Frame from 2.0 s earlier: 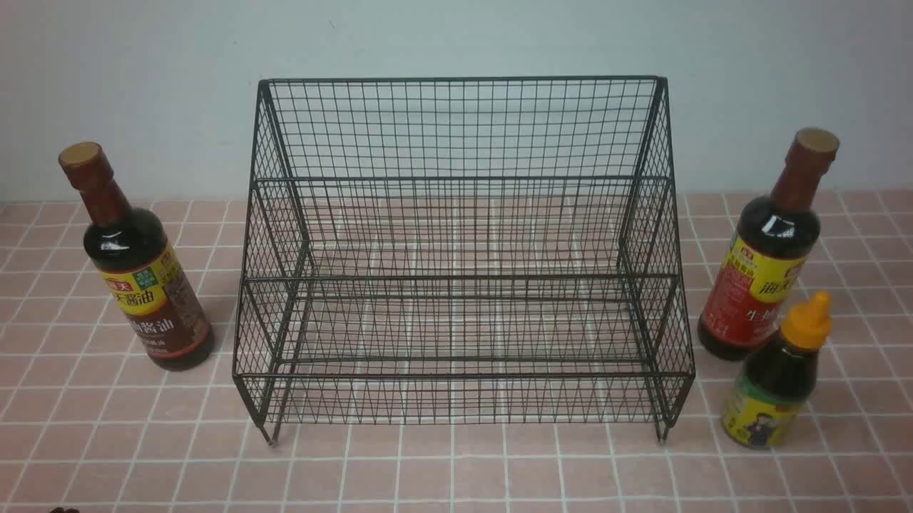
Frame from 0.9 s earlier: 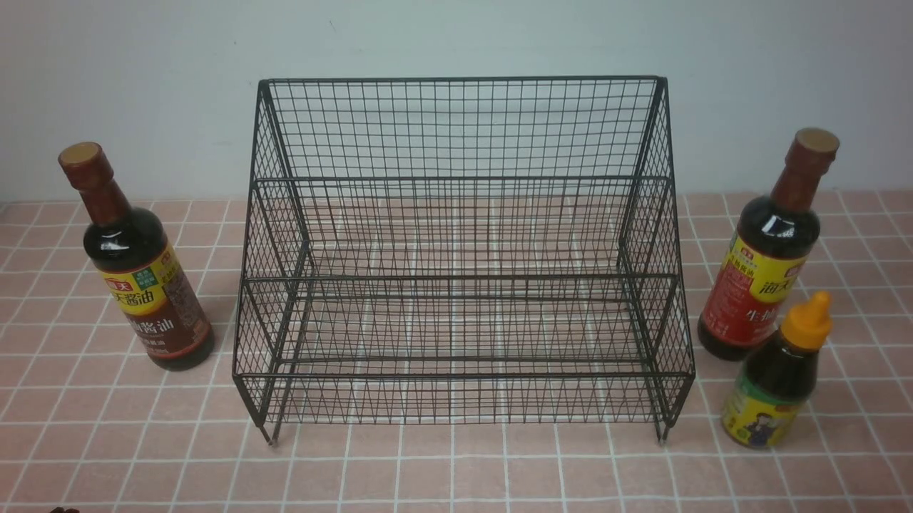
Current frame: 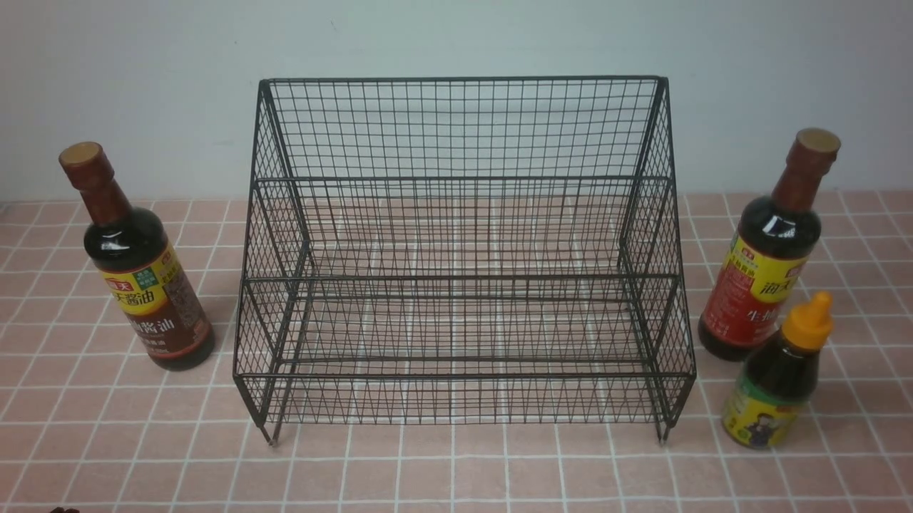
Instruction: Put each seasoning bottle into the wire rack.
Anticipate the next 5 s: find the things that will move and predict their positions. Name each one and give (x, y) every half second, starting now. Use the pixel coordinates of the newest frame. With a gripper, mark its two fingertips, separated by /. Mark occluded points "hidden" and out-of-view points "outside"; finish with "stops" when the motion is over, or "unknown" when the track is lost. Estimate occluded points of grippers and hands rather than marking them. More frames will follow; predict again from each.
small sauce bottle with orange cap: (775, 376) (775, 376) (775, 376) (824, 323) (797, 247) (702, 249) (646, 291) (621, 317) (632, 331) stops
right gripper: outside (815, 272)/(863, 258) (784, 297)/(837, 284) (838, 248)/(884, 241) (814, 161)/(867, 130) (698, 172)/(743, 131) (619, 231)/(654, 196) (593, 255)/(623, 225) (617, 237)/(660, 204) (746, 124)/(805, 99) (838, 96)/(893, 92)

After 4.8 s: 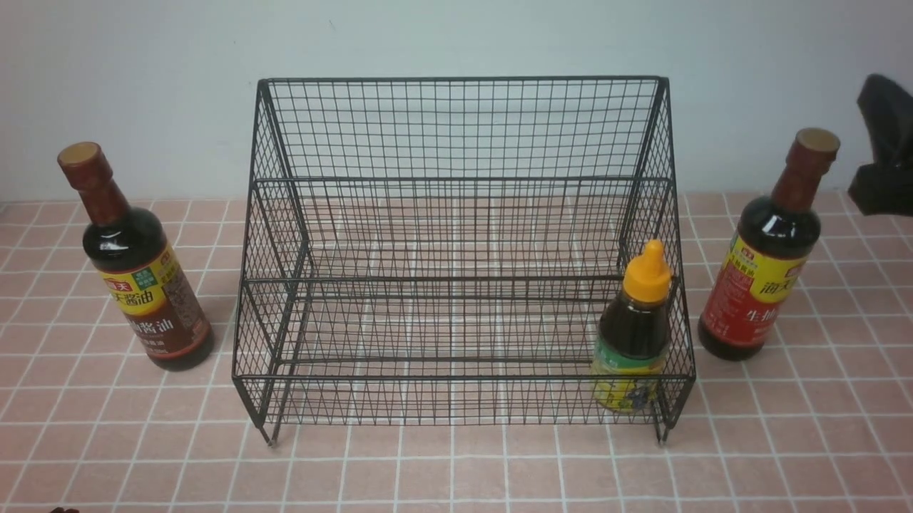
soy sauce bottle with red label: (766, 252) (766, 252) (766, 252) (806, 219) (779, 51) (623, 76) (565, 128) (579, 155) (559, 191) (552, 218) (550, 232)
right gripper: (866, 88)/(912, 88) (797, 107)/(865, 98) (749, 154)/(800, 144) (789, 115)/(836, 104) outside outside (522, 0)/(553, 0) (504, 14)/(538, 0) (507, 69)/(536, 48) (510, 97)/(538, 74) (537, 40)/(571, 31)

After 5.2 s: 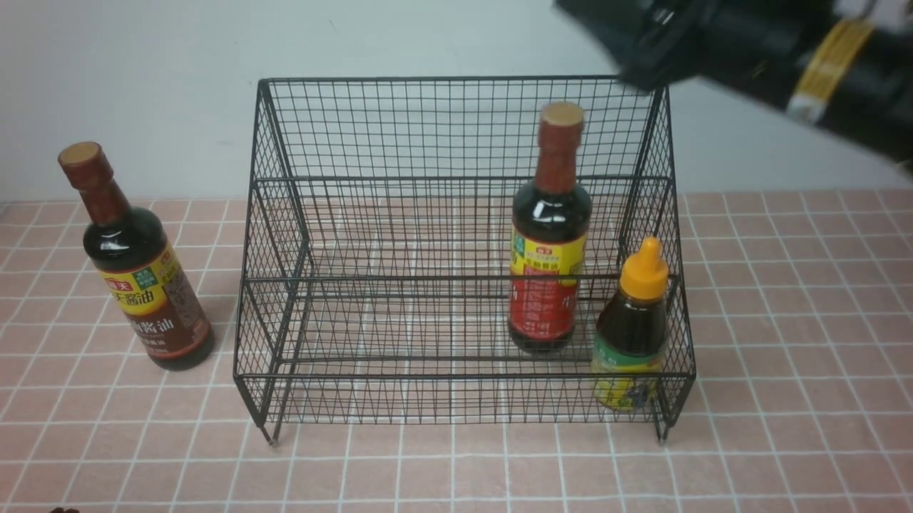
left gripper: (59, 509)/(74, 510) (59, 509)/(74, 510) (59, 509)/(74, 510) (59, 509)/(74, 510) (59, 509)/(74, 510) (59, 509)/(74, 510) (59, 509)/(74, 510) (59, 509)/(74, 510) outside outside (31, 60)/(88, 111)

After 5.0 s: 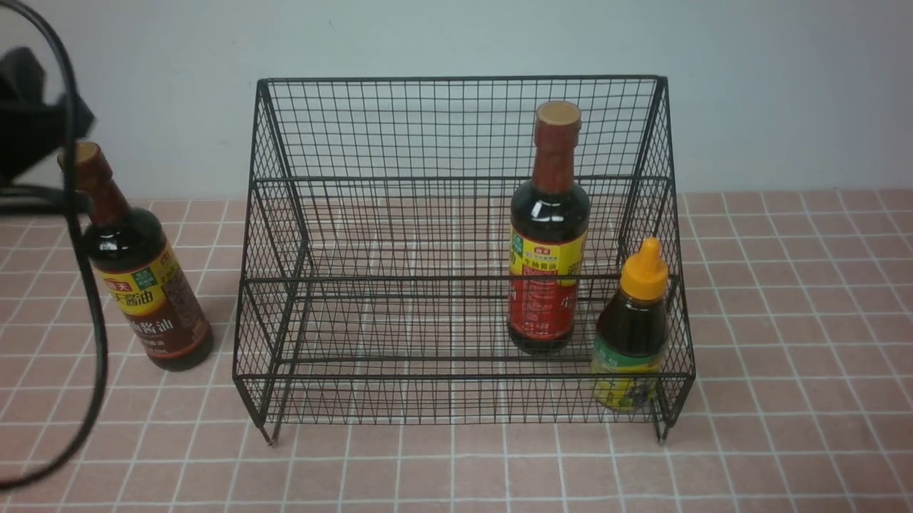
soy sauce bottle with brown label: (138, 265) (138, 265) (138, 265) (126, 256) (99, 181) (144, 20) (338, 30) (349, 107) (356, 154) (359, 178) (359, 178)
left gripper: (31, 60)/(88, 111) (81, 103)/(121, 134) (115, 149)/(150, 173) (114, 156)/(156, 178) (94, 108)/(134, 141) outside outside (385, 10)/(408, 41) (374, 43)/(402, 76) (365, 64)/(397, 98) (364, 50)/(392, 88)

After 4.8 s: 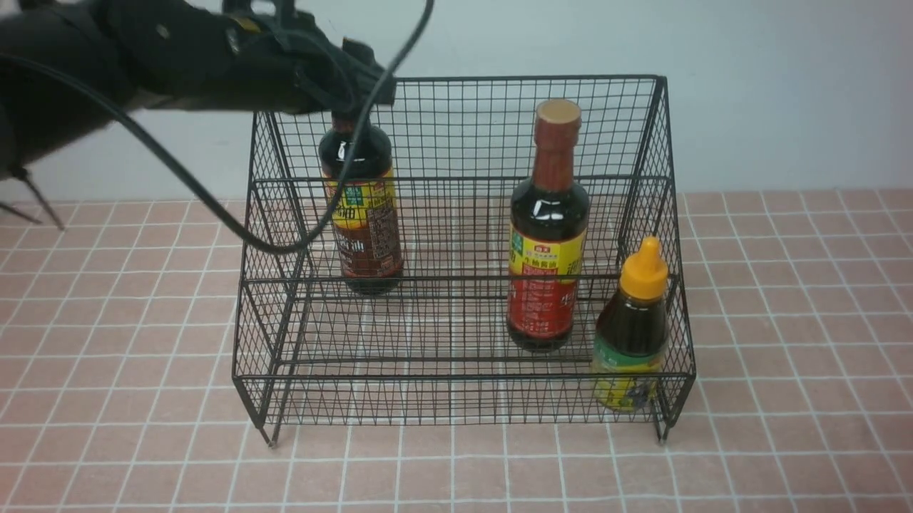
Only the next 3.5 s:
left gripper: (364, 50)/(392, 88) outside outside outside outside (49, 505)/(68, 506) stops

